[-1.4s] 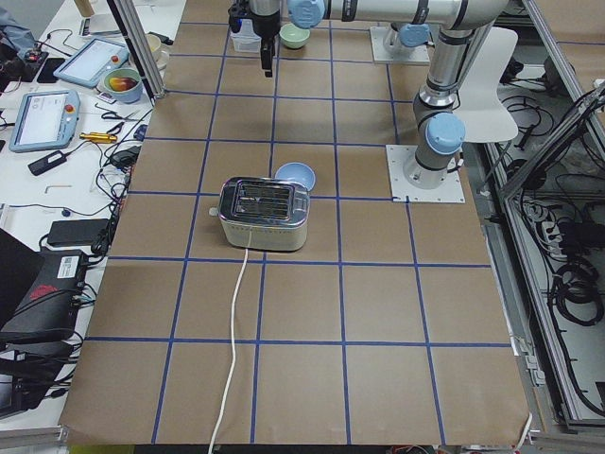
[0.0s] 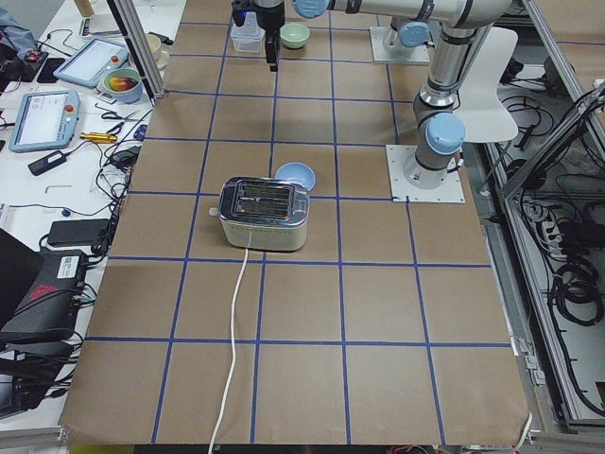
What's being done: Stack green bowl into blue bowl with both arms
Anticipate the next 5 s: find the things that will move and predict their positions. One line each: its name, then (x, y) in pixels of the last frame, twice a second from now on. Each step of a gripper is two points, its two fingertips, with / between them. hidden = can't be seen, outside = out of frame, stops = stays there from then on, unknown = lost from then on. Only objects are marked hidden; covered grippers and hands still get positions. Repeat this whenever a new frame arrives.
blue bowl: (295, 178) (295, 178) (295, 178) (295, 178) (295, 178) (281, 146) (269, 115) (264, 88) stops
left gripper: (274, 72)/(274, 68) (285, 110)/(284, 105) (296, 147)/(295, 141) (298, 163)/(298, 157) (298, 169)/(298, 165) (282, 136)/(282, 131) (269, 103)/(269, 99) (263, 77)/(263, 74) (255, 77)/(255, 72) stops

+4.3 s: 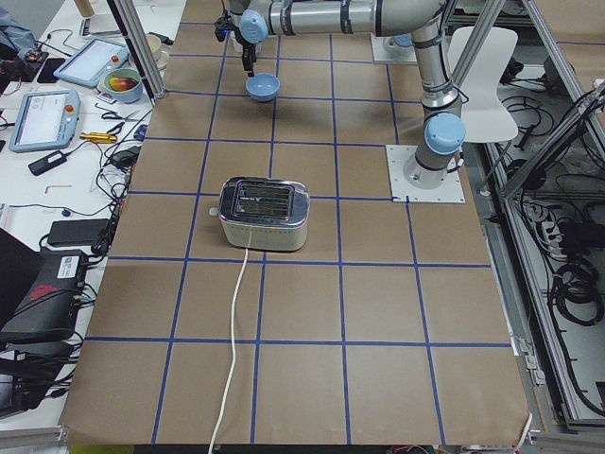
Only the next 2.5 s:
left gripper: (251, 77)/(251, 71) (254, 77)/(254, 71) (258, 77)/(258, 71) (260, 79)/(260, 73) (261, 83)/(261, 77) (262, 85)/(262, 78)

